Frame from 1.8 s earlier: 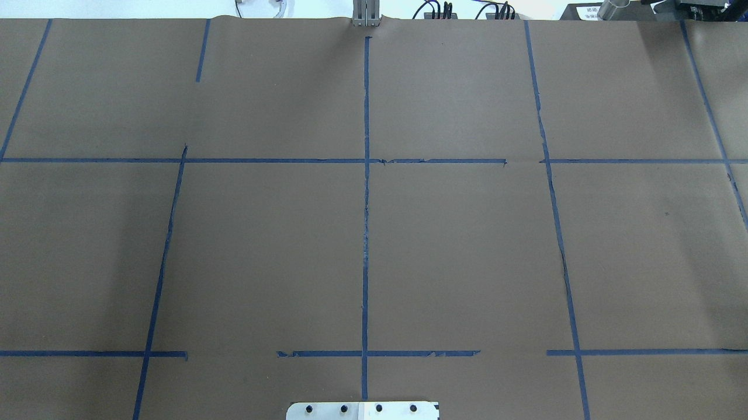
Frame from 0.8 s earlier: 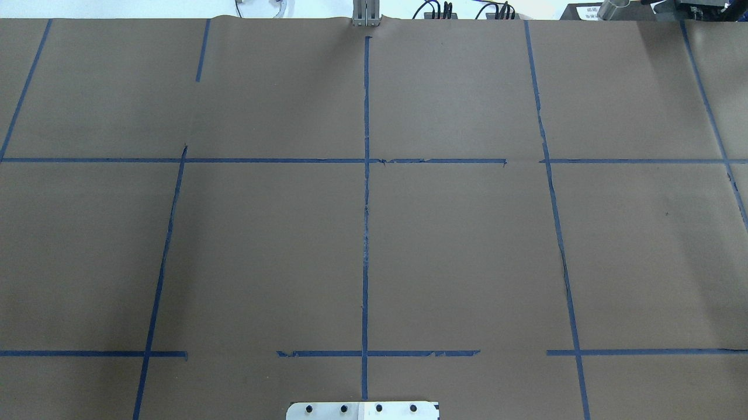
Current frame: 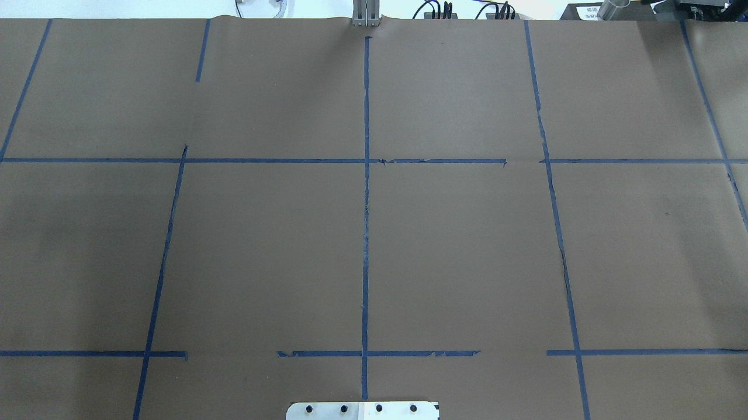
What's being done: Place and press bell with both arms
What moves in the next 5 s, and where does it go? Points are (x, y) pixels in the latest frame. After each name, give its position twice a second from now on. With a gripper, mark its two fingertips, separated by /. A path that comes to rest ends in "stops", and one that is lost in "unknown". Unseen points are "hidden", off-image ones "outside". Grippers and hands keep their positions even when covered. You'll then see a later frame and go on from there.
light blue call bell: hidden hidden hidden hidden hidden hidden hidden hidden (66, 187) (180, 176) (317, 177)
robot's left gripper: outside outside outside outside outside outside outside outside (59, 178)/(89, 181) (209, 176)/(241, 176) (320, 178)/(351, 176)

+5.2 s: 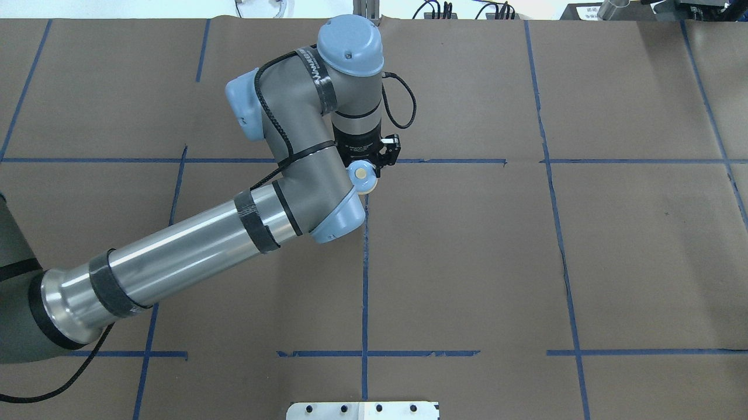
light blue call bell: (361, 177) (373, 189) (367, 190) (362, 191) stops
robot's left gripper: (341, 180)/(371, 177) (355, 192)/(383, 189) (348, 193)/(385, 189) (338, 179)/(381, 175) (249, 150)/(293, 153) (93, 122)/(138, 134) outside outside outside stops
robot's right gripper: outside outside outside outside outside (744, 179)/outside (598, 156)/(642, 153) (452, 168)/(499, 170) (347, 163)/(386, 169) (342, 173)/(348, 174) (352, 183)/(352, 183)

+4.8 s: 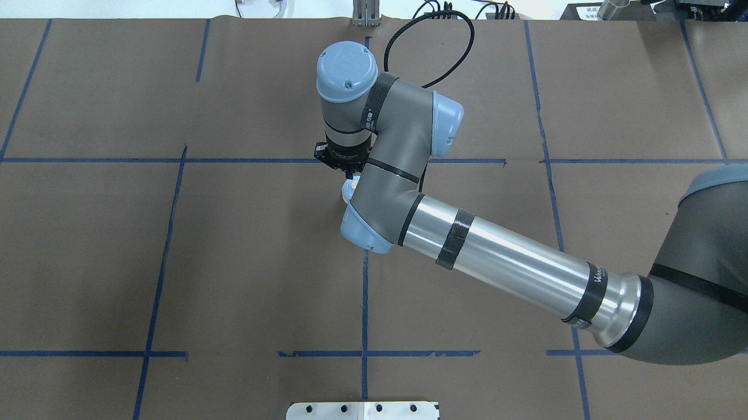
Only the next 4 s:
robot's right gripper: (350, 180)/(350, 180) (354, 188)/(354, 188) (348, 172)/(348, 172) (375, 128)/(398, 133) (510, 93)/(556, 91) (672, 136)/(718, 124) outside outside outside

